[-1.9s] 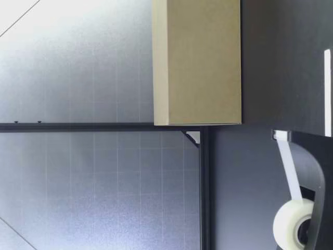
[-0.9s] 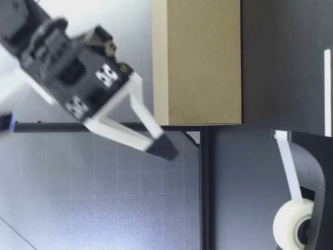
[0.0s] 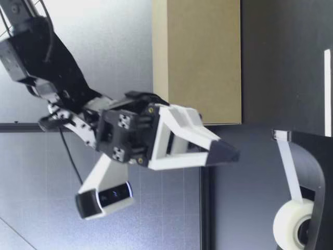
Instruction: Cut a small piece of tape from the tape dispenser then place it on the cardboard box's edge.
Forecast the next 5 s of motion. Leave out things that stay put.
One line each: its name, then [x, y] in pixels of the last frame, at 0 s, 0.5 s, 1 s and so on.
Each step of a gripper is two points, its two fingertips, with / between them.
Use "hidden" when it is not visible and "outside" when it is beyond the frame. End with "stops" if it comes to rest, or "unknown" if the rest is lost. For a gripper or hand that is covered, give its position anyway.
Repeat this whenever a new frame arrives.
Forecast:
small piece of translucent tape: [285, 152] [285, 152] [285, 152] [285, 152] [285, 154] [272, 138] [269, 117] [275, 105] [297, 98] [230, 104] [156, 123]
robot's left gripper: outside outside outside outside outside outside outside outside outside outside [107, 209]/[103, 218]
robot's right gripper: [227, 161]/[239, 156] [252, 171]/[268, 160] [262, 171]/[280, 160] [274, 167]/[287, 159] [277, 161]/[280, 159] [254, 152]/[257, 150] [257, 124]/[260, 123] [264, 113]/[266, 112] [290, 108]/[292, 106] [212, 110]/[214, 109] [140, 129]/[141, 129]

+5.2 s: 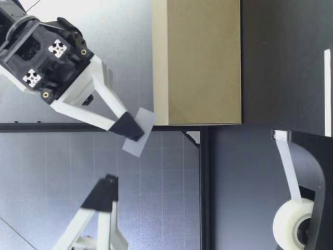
small piece of translucent tape: [139, 132] [122, 140] [121, 141] [120, 141] [119, 140] [129, 133] [143, 123] [158, 121] [165, 121] stops
robot's left gripper: [110, 190]/[105, 197] [108, 173]/[103, 177] [110, 168]/[105, 170] [112, 168]/[112, 168] [110, 169]/[110, 169] [123, 157]/[123, 157] [132, 137]/[132, 137] [154, 137]/[154, 137] [162, 139]/[162, 139] [166, 141]/[166, 141] [173, 146]/[159, 136]
robot's right gripper: [133, 135]/[134, 135] [115, 142]/[116, 142] [113, 144]/[114, 143] [112, 145]/[113, 144] [111, 145]/[118, 143] [103, 119]/[110, 117] [87, 85]/[89, 79] [127, 107]/[127, 107] [162, 114]/[162, 114] [166, 115]/[166, 115] [166, 116]/[166, 116]

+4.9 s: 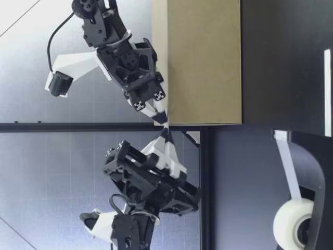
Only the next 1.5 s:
robot's left gripper: [168, 143]/[163, 139] [181, 155]/[161, 140] [123, 150]/[110, 142] [83, 144]/[79, 142]
robot's right gripper: [166, 116]/[166, 116] [162, 115]/[162, 115] [98, 103]/[98, 103] [69, 74]/[69, 74]

